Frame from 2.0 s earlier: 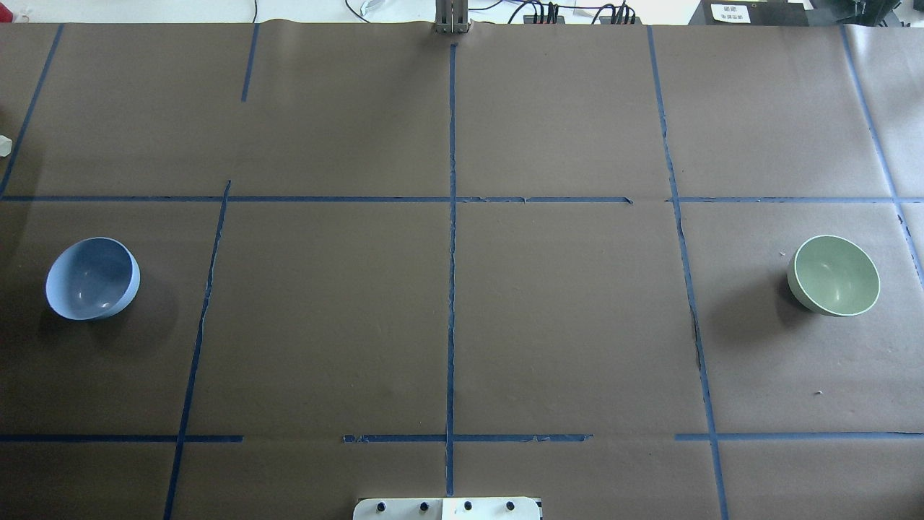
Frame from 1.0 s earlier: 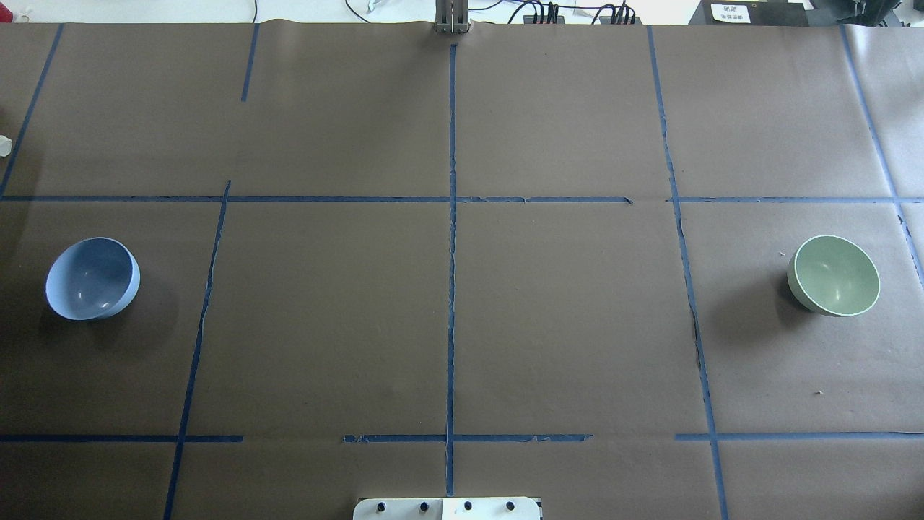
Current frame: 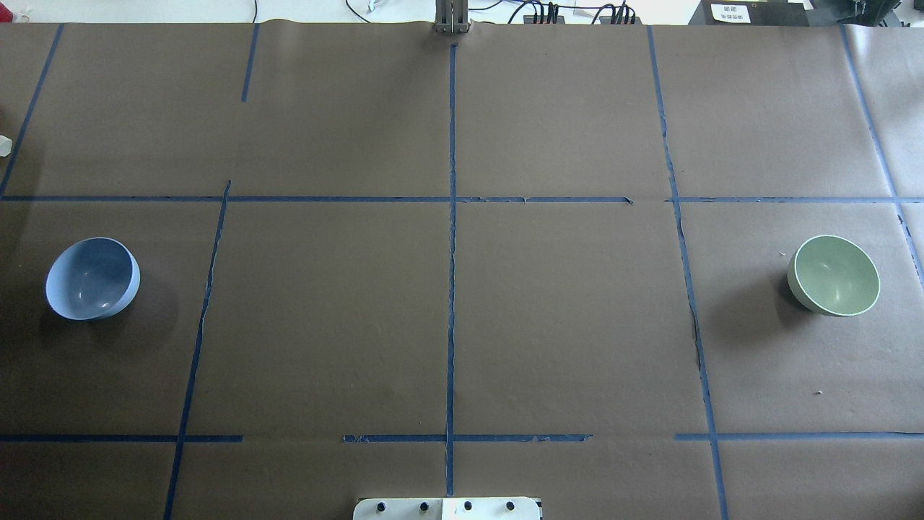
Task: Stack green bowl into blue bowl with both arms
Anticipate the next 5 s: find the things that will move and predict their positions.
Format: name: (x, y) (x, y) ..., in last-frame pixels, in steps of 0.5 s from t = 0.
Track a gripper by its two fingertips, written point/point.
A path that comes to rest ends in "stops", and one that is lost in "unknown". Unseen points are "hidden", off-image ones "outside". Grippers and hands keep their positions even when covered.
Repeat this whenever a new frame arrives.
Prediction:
blue bowl: (92, 279) (92, 279) (92, 279) (92, 279) (92, 279) (94, 276) (99, 270) (181, 229) (266, 186) (378, 220) (448, 256)
robot's left gripper: outside outside outside outside/(43, 245) (38, 275)/(83, 268) (54, 284)/(85, 280) (70, 282)/(72, 282) (107, 227)/(109, 226) (229, 206)/(231, 205) (361, 237)/(363, 236) (414, 278)/(417, 277)
robot's right gripper: outside outside outside outside outside outside outside outside outside outside (917, 189)/outside

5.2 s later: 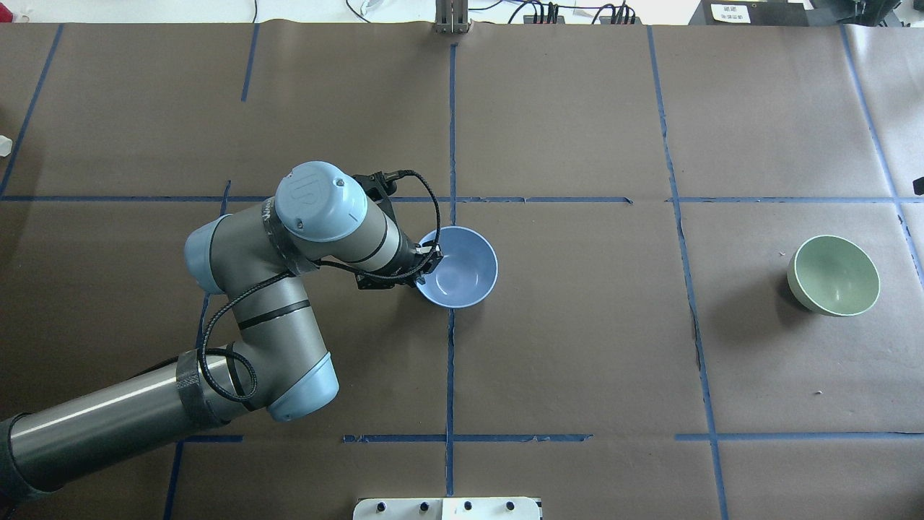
green bowl: (833, 276) (833, 276) (833, 276) (832, 275) (826, 269) (819, 263) (793, 252) (703, 225) (613, 199) (520, 214) (463, 245)
robot's left gripper: (417, 282)/(420, 281) (394, 278)/(429, 264) (324, 245)/(385, 222) (268, 224)/(330, 204) (203, 205)/(266, 191) (128, 190)/(192, 181) (22, 197)/(87, 198) outside/(10, 205) outside outside outside
robot's right gripper: (914, 190)/outside (901, 196)/outside (872, 215)/(921, 221) (845, 251)/(892, 255) (838, 263)/(881, 267) (845, 270)/(852, 270) (832, 257)/(835, 257) (766, 206)/(768, 207) (654, 193)/(657, 194) (549, 227)/(552, 227) (496, 262)/(498, 263)

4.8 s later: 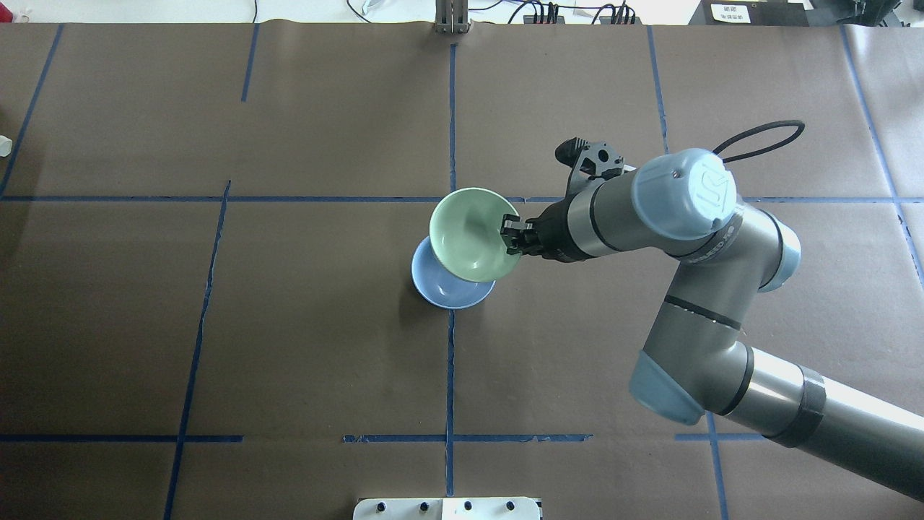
green bowl: (475, 234) (453, 252) (450, 248) (453, 258) stops
robot's right gripper: (513, 247)/(515, 248) (487, 264)/(489, 265) (482, 257)/(489, 259) (476, 237)/(518, 251) (554, 191)/(608, 201) (732, 178)/(785, 175) (903, 217)/outside outside outside outside outside

